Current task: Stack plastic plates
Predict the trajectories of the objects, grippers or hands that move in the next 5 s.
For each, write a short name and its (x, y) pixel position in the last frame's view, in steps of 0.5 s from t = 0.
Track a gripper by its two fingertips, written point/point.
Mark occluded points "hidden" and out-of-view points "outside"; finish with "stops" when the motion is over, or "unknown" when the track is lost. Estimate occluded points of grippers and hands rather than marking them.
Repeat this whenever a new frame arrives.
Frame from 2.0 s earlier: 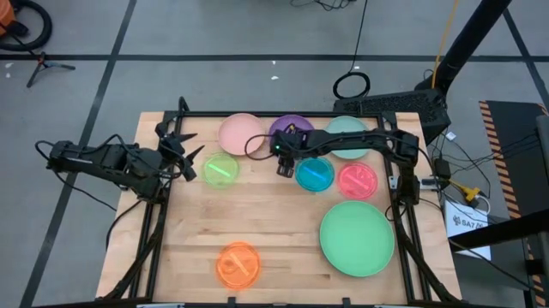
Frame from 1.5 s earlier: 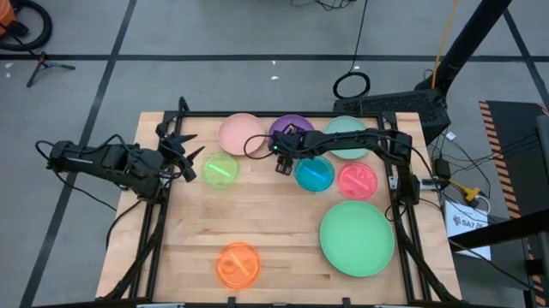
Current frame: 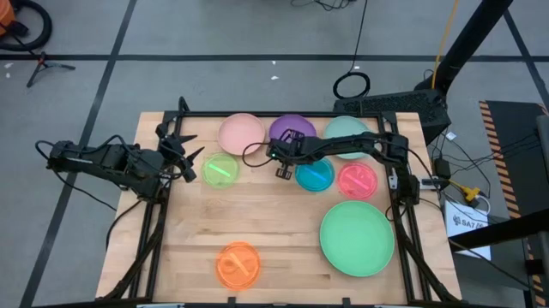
purple plate: (293, 135) (293, 142) (304, 182) (324, 195) (332, 210) (334, 214) (338, 218) (341, 222) (353, 236) stops
robot's left gripper: (198, 136)/(205, 147) (198, 136)/(205, 147) (198, 136)/(205, 147) (199, 135)/(206, 146) (201, 130)/(208, 142) (207, 129)/(214, 141) stops
robot's right gripper: (283, 153)/(283, 152) (283, 164)/(283, 164) (299, 205)/(299, 204) (320, 220)/(320, 220) (322, 228)/(322, 227) (319, 231)/(319, 230) (318, 231)/(319, 231) (328, 242)/(329, 241) (332, 255)/(332, 254) (330, 257)/(334, 253) (329, 249)/(334, 244)

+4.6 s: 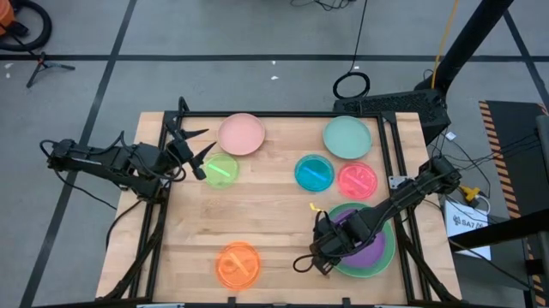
robot's right gripper: (330, 258)/(335, 253) (332, 249)/(336, 245) (341, 248)/(343, 245) (336, 245)/(338, 244) (330, 241)/(331, 239) (318, 232)/(319, 230) (309, 208)/(310, 206) (316, 165)/(317, 164) (322, 140)/(329, 137) stops

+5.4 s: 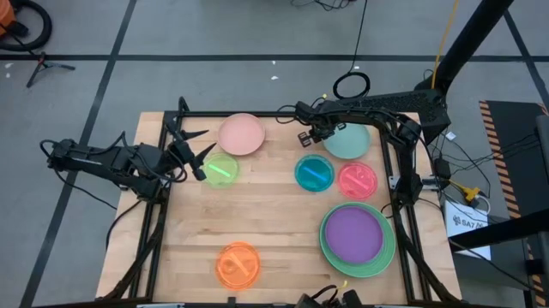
pale teal plate: (347, 138) (344, 135) (339, 130) (329, 141) (313, 176) (337, 226) (345, 232) (346, 232) (349, 233) (355, 234) (354, 234)
robot's left gripper: (209, 130)/(216, 142) (209, 130)/(216, 142) (209, 130)/(216, 142) (209, 130)/(216, 142) (209, 130)/(216, 142) (209, 130)/(216, 142) (209, 128)/(216, 140) (208, 125)/(216, 138) (208, 124)/(216, 136) (209, 125)/(217, 138) (221, 133)/(228, 146)
robot's right gripper: (319, 137)/(322, 136) (317, 141)/(322, 138) (319, 141)/(319, 141) (309, 145)/(309, 145) (308, 201)/(308, 201) (331, 251)/(331, 251) (337, 254)/(338, 253) (334, 256)/(334, 255) (333, 257)/(336, 252) (320, 236)/(324, 229) (313, 212)/(316, 207)

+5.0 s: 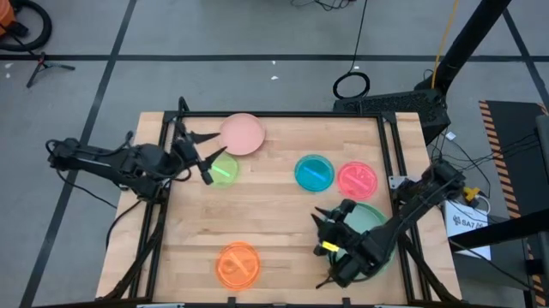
robot's left gripper: (221, 133)/(228, 146) (239, 144)/(245, 157) (238, 144)/(244, 156) (237, 128)/(245, 137) (248, 133)/(255, 141) (248, 133)/(256, 141) (250, 135)/(257, 142) (249, 143)/(254, 152) (252, 145)/(255, 154) (251, 146)/(254, 155) (252, 150)/(254, 153)
robot's right gripper: (313, 212)/(316, 207) (281, 209)/(282, 206) (285, 197)/(285, 195) (306, 177)/(306, 177) (308, 180)/(308, 179) (317, 177)/(317, 177) (324, 168)/(324, 168) stops

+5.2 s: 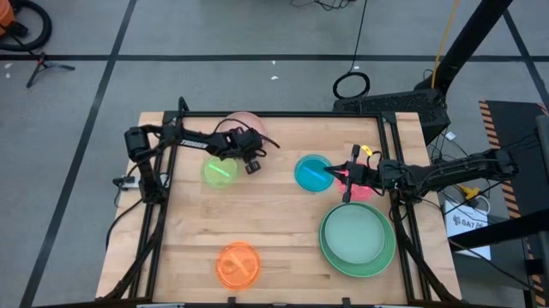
pale pink plate: (243, 133) (243, 135) (244, 136) (244, 136) (244, 134) (253, 145) (269, 163) (268, 187) (268, 202) stops
robot's left gripper: (252, 150)/(253, 153) (253, 149)/(254, 151) (257, 156)/(257, 159) (254, 148)/(256, 156) (253, 151)/(255, 157) (255, 156)/(255, 157) (263, 185)/(262, 185) (257, 214)/(257, 215) (253, 223)/(253, 224) stops
robot's right gripper: (324, 168)/(324, 168) (323, 168)/(324, 168) (323, 168)/(324, 168) (323, 169)/(323, 169) (323, 169)/(323, 169) (323, 169)/(323, 169) (314, 192)/(314, 192) (296, 215)/(296, 215) (293, 221)/(293, 220) (288, 225)/(288, 215) (279, 224)/(278, 213)

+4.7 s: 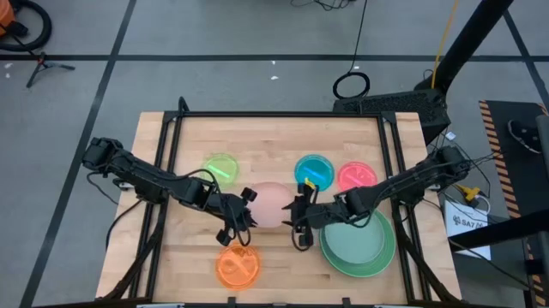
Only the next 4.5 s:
pale pink plate: (269, 204) (267, 204) (269, 202) (269, 200) (270, 199) (272, 200) (280, 190) (305, 191) (338, 222) (350, 229)
robot's left gripper: (256, 225)/(256, 226) (254, 224)/(254, 224) (257, 222)/(257, 223) (258, 222)/(258, 222) (260, 221)/(260, 221) (263, 216)/(262, 220) (258, 196)/(256, 205) (241, 186)/(239, 196) (242, 186)/(241, 197) (248, 185)/(247, 196)
robot's right gripper: (282, 222)/(282, 210) (279, 222)/(279, 211) (280, 224)/(279, 213) (278, 218)/(277, 207) (278, 218)/(277, 207) (278, 218)/(278, 217) (285, 210)/(285, 210) (304, 214)/(304, 213) (332, 240)/(332, 240) (343, 250)/(344, 247)

